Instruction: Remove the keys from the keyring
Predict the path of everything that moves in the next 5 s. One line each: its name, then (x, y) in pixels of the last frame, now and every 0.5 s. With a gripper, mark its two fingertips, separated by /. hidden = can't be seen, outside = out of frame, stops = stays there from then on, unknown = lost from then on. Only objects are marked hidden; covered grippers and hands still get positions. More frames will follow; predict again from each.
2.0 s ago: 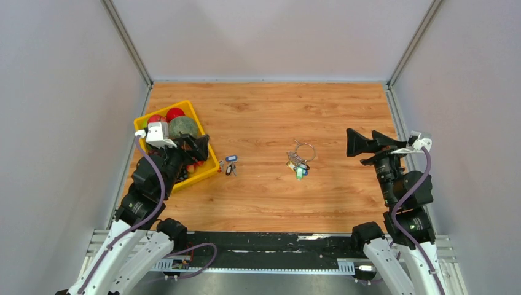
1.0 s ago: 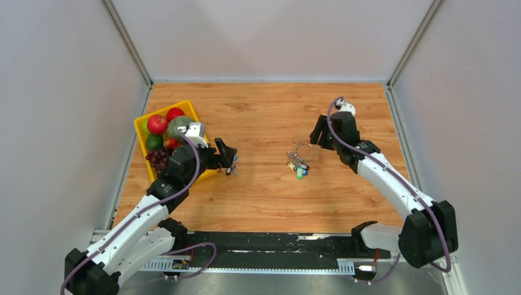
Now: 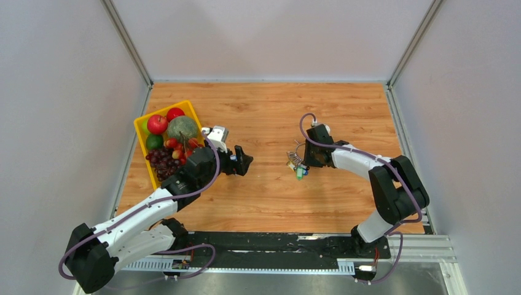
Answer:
large metal keyring with keys: (301, 157) (295, 157) (285, 139) (287, 123) (280, 126) (281, 126) (272, 151) (251, 158) (255, 157) (251, 156) (238, 150)
key with green tag: (300, 173) (293, 167) (283, 149) (282, 136) (274, 143) (276, 140) (268, 139) (259, 138) hidden hidden hidden
robot's left gripper: (232, 152)/(251, 157) (233, 152)/(253, 157) (243, 149)/(260, 158) (247, 145)/(263, 160) (260, 140)/(270, 154) (273, 138)/(277, 147) (272, 141)/(272, 141) (256, 137)/(256, 137) (247, 142)/(247, 142) (237, 131)/(237, 131) (237, 124)/(237, 124)
robot's right gripper: (305, 163)/(310, 164) (302, 157)/(302, 157) (296, 134)/(296, 134) (289, 111)/(289, 111) (284, 112)/(284, 112) (283, 113)/(283, 113) (291, 122)/(291, 122) (288, 151)/(296, 147) (277, 152)/(286, 138) (262, 155)/(270, 140) (253, 149)/(262, 135)

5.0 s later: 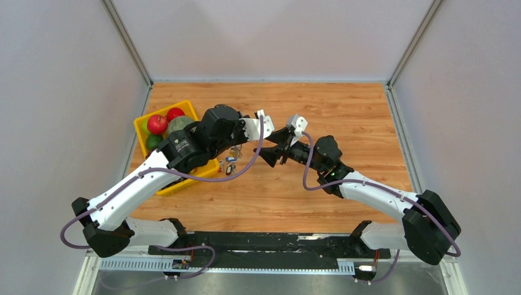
large metal keyring with keys: (237, 150) (253, 148) (254, 151) (249, 157) stops
robot's left gripper: (237, 124)/(237, 124) (241, 127)/(241, 127) (244, 130)/(244, 130) (244, 130)/(244, 130) (242, 130)/(242, 130) (243, 131)/(243, 131) (242, 131)/(242, 131) (242, 132)/(242, 132) (242, 134)/(242, 134) stops
robot's right gripper: (254, 149)/(262, 136) (243, 144)/(253, 128) (244, 132)/(249, 125) (245, 134)/(247, 132) (245, 138)/(248, 134) (243, 141)/(247, 136) (249, 142)/(259, 129) (249, 147)/(260, 134) (249, 143)/(258, 134) stops

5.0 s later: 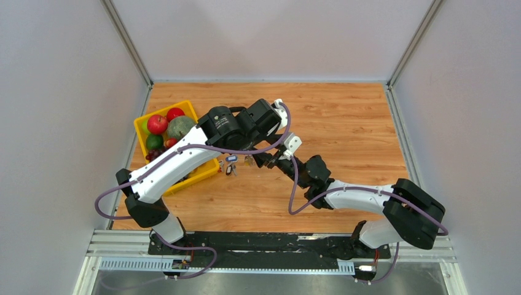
large metal keyring with keys: (250, 156) (253, 156) (251, 156) (250, 158) (252, 156) (255, 156) (259, 160) (262, 165) (265, 164) (272, 163) (271, 161)
robot's left gripper: (242, 136)/(242, 136) (242, 136)/(242, 136) (242, 136)/(242, 136) (242, 136)/(242, 136) (243, 137)/(243, 137) (242, 137)/(242, 137) (243, 145)/(243, 145) (249, 154)/(249, 154) (255, 155)/(255, 155) stops
robot's right gripper: (247, 144)/(258, 133) (247, 147)/(259, 136) (251, 145)/(261, 135) (245, 142)/(251, 136) (246, 137)/(249, 135) (248, 137)/(249, 137) (255, 141)/(256, 141) (256, 146)/(257, 145) (261, 146)/(262, 146) stops

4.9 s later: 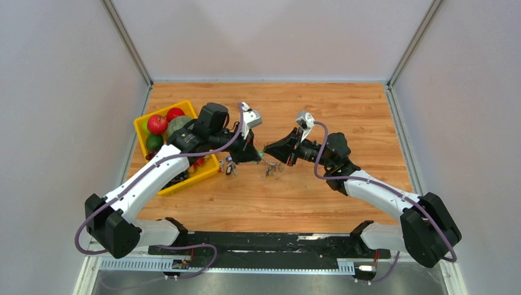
large metal keyring with keys: (273, 163) (264, 157) (262, 157) (260, 158) (258, 161) (258, 161) (261, 159) (262, 158) (263, 161) (268, 165) (272, 159)
key with green tag: (261, 155) (256, 139) (256, 138) (256, 137) (256, 137) (256, 138) (256, 138) (253, 142) (254, 146) (261, 152) (269, 170)
robot's left gripper: (261, 159)/(261, 159) (255, 142)/(255, 142) (254, 140)/(254, 140) (256, 140)/(256, 140) (256, 141)/(256, 141) (255, 140)/(255, 140) (255, 140)/(255, 140) (253, 143)/(253, 143) (253, 149)/(253, 149) (259, 157)/(259, 157) (271, 167)/(271, 167)
robot's right gripper: (263, 149)/(263, 148) (257, 147)/(257, 146) (253, 152)/(254, 148) (251, 152)/(252, 148) (253, 146)/(254, 144) (253, 145)/(254, 144) (254, 146)/(254, 145) (256, 143)/(256, 142) (256, 144)/(256, 143) (259, 147)/(259, 147) (267, 153)/(268, 153)

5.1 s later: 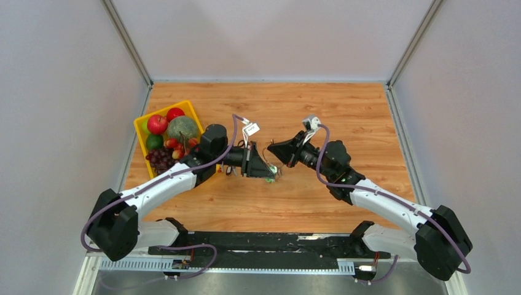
large metal keyring with keys: (273, 158) (282, 149) (293, 147) (294, 147) (289, 148) (284, 151) (280, 151) (275, 153) (270, 160) (269, 161) (267, 148)
key with green tag: (271, 174) (259, 147) hidden (243, 162) (243, 162) (243, 162) (243, 162) (243, 162) hidden hidden (243, 162)
robot's left gripper: (275, 175)/(275, 175) (265, 148)/(265, 148) (235, 159)/(235, 159) (224, 146)/(244, 153) (247, 141)/(262, 155) (265, 139)/(272, 159) (276, 153)/(276, 155) (269, 151)/(269, 151) (267, 159)/(267, 159) (265, 156)/(265, 156) (256, 151)/(263, 166)
robot's right gripper: (269, 146)/(269, 146) (276, 133)/(277, 133) (291, 135)/(292, 134) (293, 135)/(294, 135) (286, 136)/(287, 136) (278, 144)/(278, 144) (276, 146)/(277, 146) (281, 155)/(289, 138) (270, 150)/(275, 138) (268, 154)/(268, 154) (269, 143)/(269, 143)

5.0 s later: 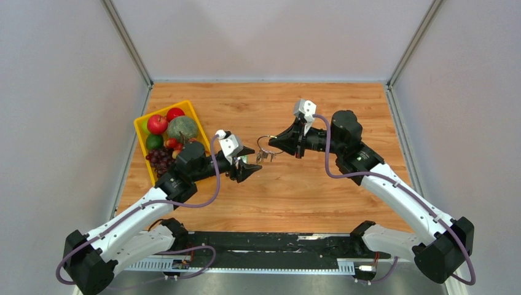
large metal keyring with keys: (267, 148) (268, 147) (268, 148) (268, 149) (271, 150) (269, 165) (262, 166) (261, 173) (250, 173) (257, 177) (259, 179)
robot's left gripper: (254, 152)/(262, 166) (253, 154)/(258, 162) (254, 154)/(258, 159) (257, 152)/(261, 159) (260, 155)/(260, 155) (255, 147)/(255, 147) (252, 157)/(252, 157) (252, 161)/(252, 161) (252, 158)/(252, 158) (249, 155)/(249, 155) (239, 144)/(239, 144)
robot's right gripper: (269, 142)/(269, 141) (269, 140)/(270, 139) (269, 141)/(269, 141) (269, 142)/(269, 141) (272, 142)/(272, 142) (275, 161)/(282, 148) (268, 167)/(272, 152) (261, 166)/(263, 156) (250, 174)/(250, 170) (255, 167)/(257, 156) (256, 162)/(262, 146)

